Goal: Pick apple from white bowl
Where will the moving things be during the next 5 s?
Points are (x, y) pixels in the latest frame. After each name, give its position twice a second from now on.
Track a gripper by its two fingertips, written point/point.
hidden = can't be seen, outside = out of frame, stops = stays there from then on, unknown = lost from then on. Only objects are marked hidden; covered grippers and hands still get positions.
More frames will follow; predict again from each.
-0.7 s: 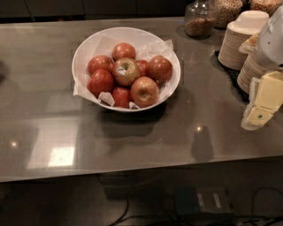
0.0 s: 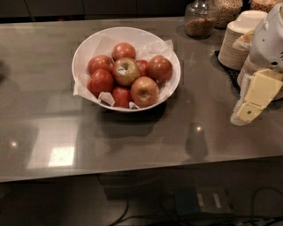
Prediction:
robot gripper with yellow fingers: (234, 121)/(234, 45) (214, 117)/(214, 45) (195, 112)/(195, 44) (176, 114)/(179, 47) (153, 111)/(156, 50) (138, 107)/(141, 51) (131, 100)/(135, 51) (126, 92)/(130, 52) (122, 89)/(127, 53) (119, 87)/(125, 54) (117, 87)/(124, 55)

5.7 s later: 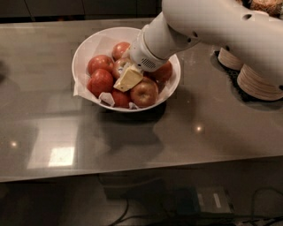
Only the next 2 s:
red-green apple with sticker: (126, 72) (126, 71) (129, 66) (133, 58) (138, 50)
robot gripper with yellow fingers: (116, 87)/(122, 57) (116, 85)/(122, 57) (119, 79)/(126, 52) (123, 71)/(132, 43) (126, 64)/(138, 35)

